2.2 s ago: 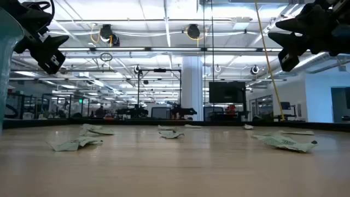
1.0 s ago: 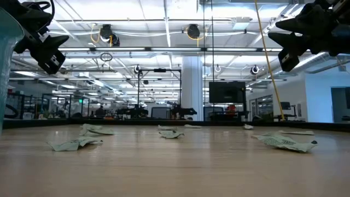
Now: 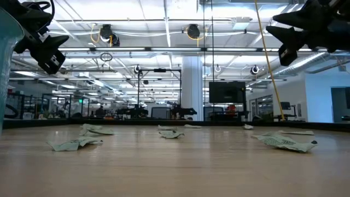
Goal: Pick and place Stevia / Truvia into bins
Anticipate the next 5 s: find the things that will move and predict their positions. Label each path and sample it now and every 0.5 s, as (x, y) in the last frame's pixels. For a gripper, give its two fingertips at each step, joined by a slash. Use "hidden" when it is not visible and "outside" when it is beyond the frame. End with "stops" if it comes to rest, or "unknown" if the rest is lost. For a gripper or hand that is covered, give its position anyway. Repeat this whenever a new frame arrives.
pale green sweetener packet: (297, 132) (297, 132) (297, 132) (297, 132) (292, 132) (287, 132) (288, 129) (312, 89) (340, 38) hidden hidden
robot's left gripper: (66, 37)/(49, 16) (73, 37)/(56, 20) outside outside outside outside outside outside outside outside (78, 2)/outside
robot's right gripper: (274, 26)/(268, 34) (263, 28)/(261, 35) (264, 4)/(262, 11) (262, 36)/(263, 40) (282, 116)/(283, 116) (292, 138)/(292, 138) (281, 127)/(281, 127) (298, 106)/(298, 106) outside outside outside

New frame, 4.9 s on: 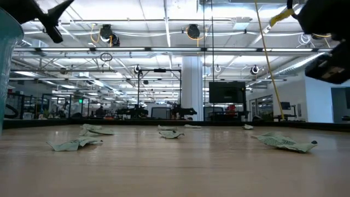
pale green sweetener packet: (91, 127) (91, 127) (91, 127) (91, 127) (91, 127) (96, 127) (123, 104) (163, 61) (161, 63) (164, 59) (167, 53)
robot's left gripper: outside (92, 7)/outside (74, 84)/(80, 82) (80, 108)/(90, 107) (81, 123)/(91, 121) (85, 129)/(90, 127) (132, 98)/(132, 97) (156, 62)/(156, 62) (155, 63)/(156, 63) (159, 58)/(159, 58) (161, 54)/(161, 54)
robot's right gripper: outside (262, 34)/(259, 41) (210, 35)/(212, 38) (208, 31)/(210, 37) (208, 31)/(210, 38) (208, 31)/(210, 38) (204, 35)/(206, 44) (173, 51)/(176, 62) (169, 60)/(172, 70) (167, 53)/(170, 64) (166, 47)/(168, 57)

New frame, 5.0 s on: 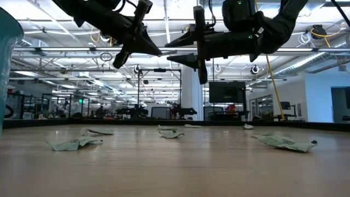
pale green sweetener packet: (167, 53) (167, 53) (167, 54) (166, 56) (167, 55) (167, 56) (170, 55) (220, 44) (344, 25) hidden hidden
robot's left gripper: (161, 54)/(161, 54) (162, 52)/(162, 52) (160, 54)/(160, 54) (159, 56)/(159, 56) (162, 51)/(163, 50) (159, 55)/(159, 54) (156, 61)/(162, 48) (157, 59)/(164, 45) (153, 65)/(162, 54) stops
robot's right gripper: (166, 47)/(168, 57) (167, 49)/(167, 51) (166, 52)/(168, 61) (167, 53)/(169, 63) (167, 55)/(168, 60) (168, 57)/(168, 57) (167, 56)/(167, 57) (219, 49)/(219, 50) outside outside outside

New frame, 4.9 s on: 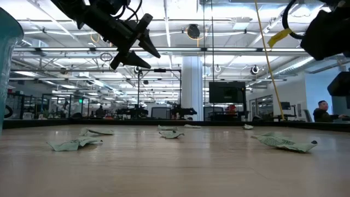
pale green sweetener packet: (248, 127) (248, 127) (248, 127) (248, 127) (248, 127) (243, 109) (239, 83) hidden hidden hidden hidden
robot's right gripper: outside (340, 60)/(331, 70) (249, 93)/(253, 93) (248, 118)/(252, 116) (247, 127)/(251, 125) (245, 120)/(246, 120) (284, 40)/(282, 45) outside outside outside (309, 16)/(283, 33)

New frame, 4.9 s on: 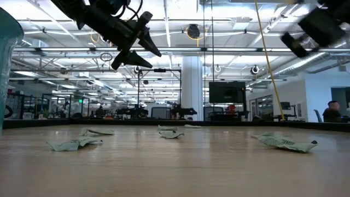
pale green sweetener packet: (192, 126) (192, 126) (192, 126) (192, 126) (192, 126) (192, 126) (194, 125) (230, 97) (264, 70) hidden hidden
robot's left gripper: (153, 66)/(161, 55) (153, 66)/(161, 55) (151, 59)/(158, 48) stops
robot's right gripper: outside/(325, 36) (208, 45)/(209, 48) (193, 83)/(195, 84) (192, 108)/(197, 107) (201, 124)/(205, 122) (197, 124)/(200, 122) (201, 128)/(203, 126) (222, 107)/(223, 107) (304, 47)/(302, 49) outside outside

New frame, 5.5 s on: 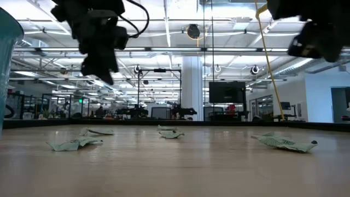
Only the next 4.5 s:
pale green sweetener packet: (97, 132) (97, 132) (97, 132) (97, 132) (97, 132) (110, 114) (127, 91) (145, 67) (150, 61) (155, 57)
robot's left gripper: (113, 84)/(117, 72) (90, 110)/(94, 102) (85, 130)/(88, 122) (86, 132)/(84, 125) (84, 142)/(82, 139) (103, 122)/(103, 121) (142, 68)/(142, 67) (145, 63)/(146, 63) (146, 63)/(147, 62) (152, 58)/(153, 56)
robot's right gripper: (344, 48)/(332, 61) (231, 33)/(229, 42) (221, 32)/(219, 41) (221, 32)/(219, 41) (221, 32)/(219, 41) (219, 33)/(218, 41) (178, 49)/(183, 59) (162, 60)/(167, 70) (157, 55)/(161, 65) (157, 53)/(160, 62)

